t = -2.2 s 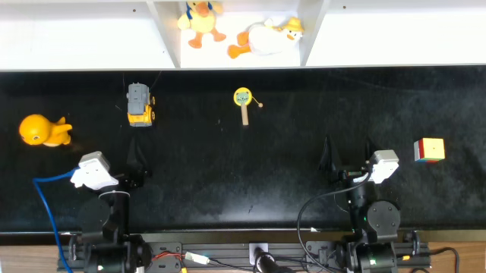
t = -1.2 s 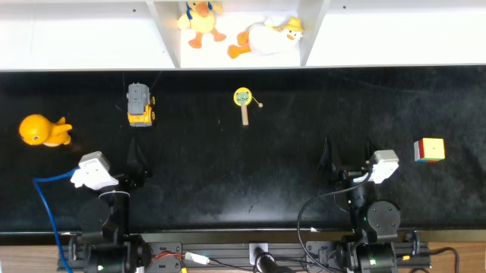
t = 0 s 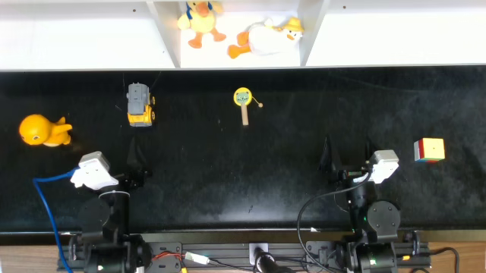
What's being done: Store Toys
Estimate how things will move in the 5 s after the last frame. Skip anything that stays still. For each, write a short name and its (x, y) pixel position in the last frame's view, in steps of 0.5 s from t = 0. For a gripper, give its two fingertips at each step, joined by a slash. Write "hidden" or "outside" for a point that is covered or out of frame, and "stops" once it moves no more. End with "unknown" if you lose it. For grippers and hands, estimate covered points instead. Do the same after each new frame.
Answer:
robot's left gripper: (97, 151)/(133, 140) (97, 151)/(133, 140) (97, 150)/(133, 139) (75, 155)/(115, 138) outside/(34, 109) outside outside/(39, 136) (2, 149)/(44, 138) (14, 141)/(53, 134) (23, 139)/(50, 134) (25, 136)/(41, 133)

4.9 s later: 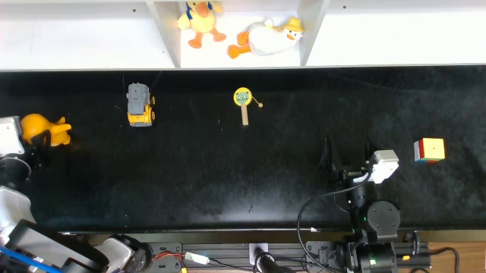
orange dinosaur toy: (44, 130) (35, 125) (29, 116) (39, 77) (42, 45) (49, 34) stops
robot's left gripper: (25, 137)/(45, 134) (30, 133)/(32, 133) (16, 124)/(19, 124) (32, 80)/(35, 79) (32, 45)/(35, 44) (47, 37)/(49, 36) (45, 38)/(48, 37) (34, 32)/(37, 32) (39, 36)/(41, 35) (28, 39)/(56, 34) (24, 43)/(64, 36)

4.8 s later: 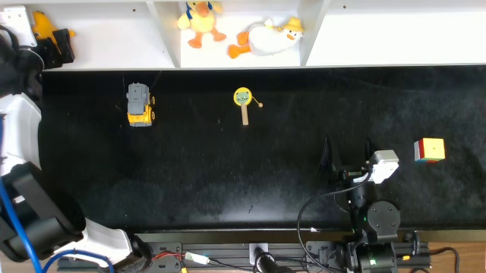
yellow and grey toy truck: (140, 105) (140, 105) (140, 105) (140, 105) (140, 105) (140, 105) (133, 90) (127, 75) (123, 58) (125, 42) (124, 39)
robot's left gripper: (23, 39)/(63, 32) (28, 69)/(70, 61) (96, 119)/(135, 117) (114, 116)/(152, 116) (123, 114)/(156, 114) (129, 115)/(151, 114) (130, 115)/(151, 114) (119, 100)/(143, 99) (114, 68)/(138, 67) (111, 49)/(135, 49) (114, 48)/(138, 48)

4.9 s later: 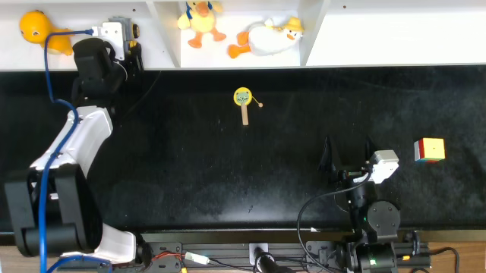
robot's left gripper: (113, 48)/(137, 48) (109, 48)/(145, 49) (100, 59)/(141, 60) (88, 118)/(134, 118) (94, 142)/(139, 142) (99, 144)/(143, 145) (109, 142)/(150, 143) (106, 141)/(146, 139) stops

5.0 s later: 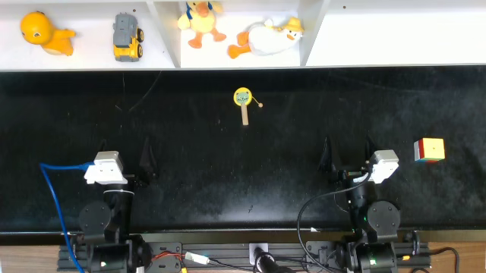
yellow rattle drum: (244, 103) (244, 103) (244, 103) (244, 103) (244, 103) hidden hidden hidden hidden (262, 96) (344, 81)
robot's right gripper: (328, 137)/(366, 135) (320, 139)/(356, 134) (311, 133)/(350, 123) (259, 124)/(296, 106) (230, 137)/(265, 124) (223, 131)/(257, 123) (226, 128)/(256, 121) (236, 124)/(245, 122) (244, 129)/(248, 128) (265, 124)/(270, 123) (354, 121)/(360, 122)

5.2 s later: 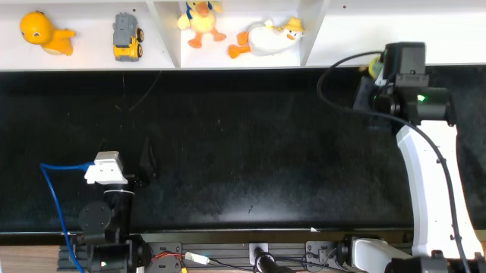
yellow rattle drum: (379, 75) (354, 49) (350, 33) (346, 30) (342, 32) (339, 34) stops
robot's right gripper: (367, 98)/(372, 99) (347, 71)/(352, 71) (342, 54)/(346, 54) (328, 52)/(359, 52) (357, 80)/(394, 100) (422, 112)/(440, 152) (434, 132)/(441, 169) (430, 138)/(439, 172) (431, 141)/(438, 166) (431, 146)/(437, 163) (427, 143)/(434, 160)

